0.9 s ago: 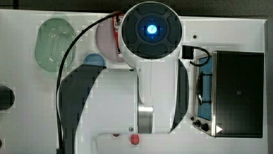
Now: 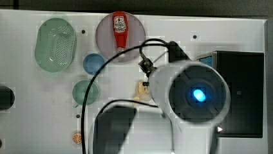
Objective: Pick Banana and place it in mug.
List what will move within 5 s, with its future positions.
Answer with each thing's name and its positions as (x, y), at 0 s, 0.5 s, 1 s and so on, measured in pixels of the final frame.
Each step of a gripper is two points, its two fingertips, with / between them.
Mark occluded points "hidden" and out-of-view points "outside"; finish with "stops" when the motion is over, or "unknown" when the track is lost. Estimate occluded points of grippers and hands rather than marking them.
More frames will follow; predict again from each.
peeled yellow banana: (142, 92) hidden hidden hidden hidden hidden hidden hidden (60, 95) hidden hidden
gripper: (167, 92)/(148, 70) (155, 89)/(136, 78) (153, 95)/(135, 92) (156, 93)/(139, 90) (146, 95)/(136, 95) (149, 85)/(140, 84) (150, 75)/(139, 73) (126, 78)/(113, 76) (74, 97)/(63, 95) (76, 101)/(66, 98) (95, 103)/(82, 97)

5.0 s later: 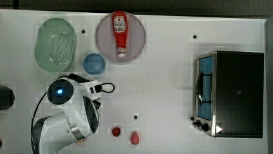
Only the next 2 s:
gripper: (95, 104)/(81, 97) (90, 98)/(72, 89) (112, 85)/(91, 69) (184, 95)/(166, 67) (173, 94)/(153, 67)

